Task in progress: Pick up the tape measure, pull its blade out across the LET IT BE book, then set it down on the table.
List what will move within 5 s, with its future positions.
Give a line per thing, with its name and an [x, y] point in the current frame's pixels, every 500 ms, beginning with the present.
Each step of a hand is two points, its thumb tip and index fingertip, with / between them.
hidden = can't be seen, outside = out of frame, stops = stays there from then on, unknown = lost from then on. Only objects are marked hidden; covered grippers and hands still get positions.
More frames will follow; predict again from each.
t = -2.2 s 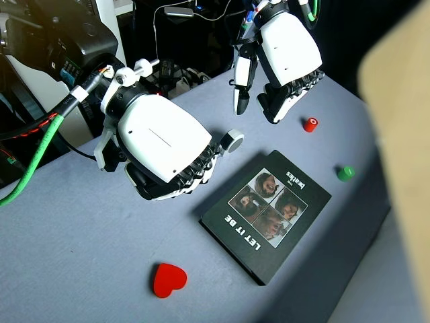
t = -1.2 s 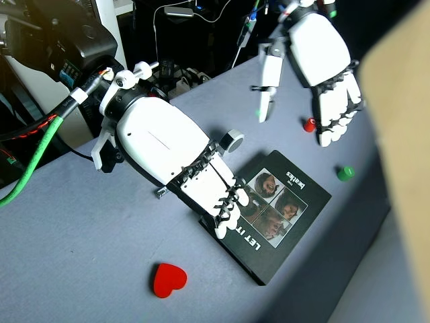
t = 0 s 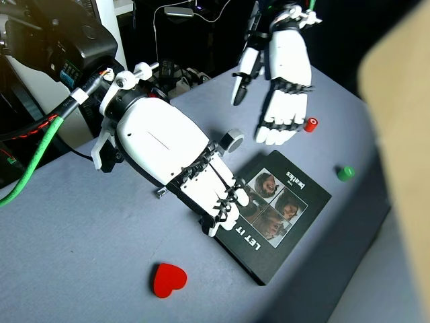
grey tape measure: [232, 141] [232, 141] [232, 141] [231, 141] [231, 141] [229, 140] [228, 135] [243, 130] [279, 127] [303, 129] [305, 132]
left robot hand: [208, 164]/[245, 203] [206, 164]/[241, 204] [204, 161]/[238, 198] [202, 157]/[235, 192] [201, 155]/[233, 187] [202, 155]/[234, 185] [205, 151]/[238, 183] [222, 146]/[256, 179] [254, 146]/[287, 178] [274, 161]/[300, 188] [274, 171]/[296, 193]
right robot hand: [235, 104]/[259, 141] [220, 112]/[242, 145] [220, 118]/[241, 150] [220, 124]/[241, 155] [220, 130]/[240, 159] [220, 131]/[236, 155] [220, 129]/[230, 146] [231, 124]/[244, 143] [268, 118]/[283, 142] [289, 121]/[306, 144] [292, 126]/[309, 147]

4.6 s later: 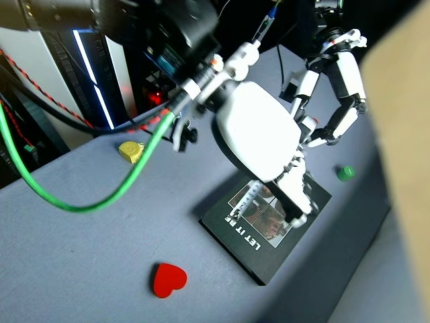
grey tape measure: [305, 129] [305, 133] [306, 133] [303, 132] [300, 131] [299, 131] [297, 131] stops
left robot hand: [277, 165]/[302, 192] [273, 173]/[294, 193] [266, 175]/[281, 190] [261, 172]/[274, 186] [257, 169]/[269, 182] [252, 170]/[263, 183] [249, 170]/[260, 181] [246, 169]/[256, 178] [244, 168]/[254, 175] [243, 168]/[251, 175] [241, 168]/[249, 174]

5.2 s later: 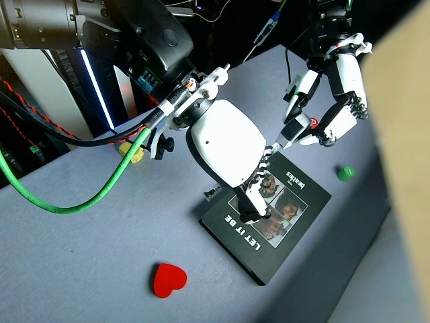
left robot hand: [241, 168]/[249, 174] [240, 169]/[247, 175] [239, 169]/[246, 175] [238, 170]/[245, 176] [230, 180]/[237, 188] [224, 187]/[232, 197] [215, 200]/[224, 212] [206, 214]/[215, 228] [199, 225]/[210, 240] [198, 227]/[209, 242] [203, 217]/[226, 251]

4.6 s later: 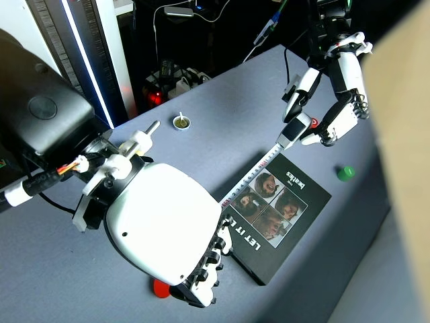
grey tape measure: [295, 129] [301, 133] [307, 137] [311, 141] [313, 146] [315, 151] [312, 150] [309, 150] [306, 149] [306, 149] [312, 141]
left robot hand: [198, 227]/[209, 242] [205, 214]/[230, 254] [211, 202]/[252, 266] [216, 187]/[261, 254] [219, 170]/[263, 226] [222, 153]/[265, 198] [222, 153]/[264, 198] [222, 154]/[263, 197] [221, 154]/[263, 197] [219, 149]/[257, 201] [219, 149]/[258, 200]
right robot hand: [285, 121]/[302, 142] [291, 124]/[308, 145] [298, 128]/[314, 149] [302, 132]/[318, 153] [304, 137]/[319, 157] [307, 142]/[321, 161] [304, 142]/[318, 160] [302, 141]/[315, 160] [299, 141]/[312, 159] [299, 141]/[312, 159] [304, 132]/[318, 152]

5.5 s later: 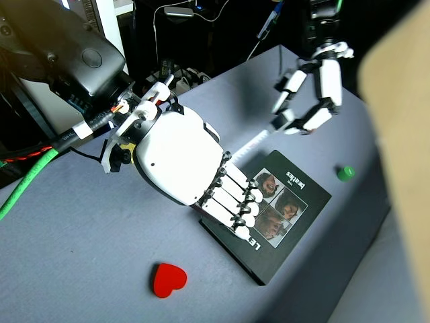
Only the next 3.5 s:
grey tape measure: [282, 120] [264, 127] [263, 128] [263, 142] stops
left robot hand: [219, 149]/[259, 198] [218, 149]/[258, 197] [216, 149]/[257, 194] [216, 149]/[257, 193] [215, 150]/[255, 193] [208, 151]/[215, 168] [206, 157]/[213, 168] [214, 149]/[222, 161]
right robot hand: [273, 112]/[286, 132] [258, 118]/[268, 137] [257, 120]/[267, 138] [264, 118]/[277, 148] [287, 107]/[311, 141] [298, 134]/[317, 126] [302, 144]/[318, 121] [273, 133]/[286, 112]

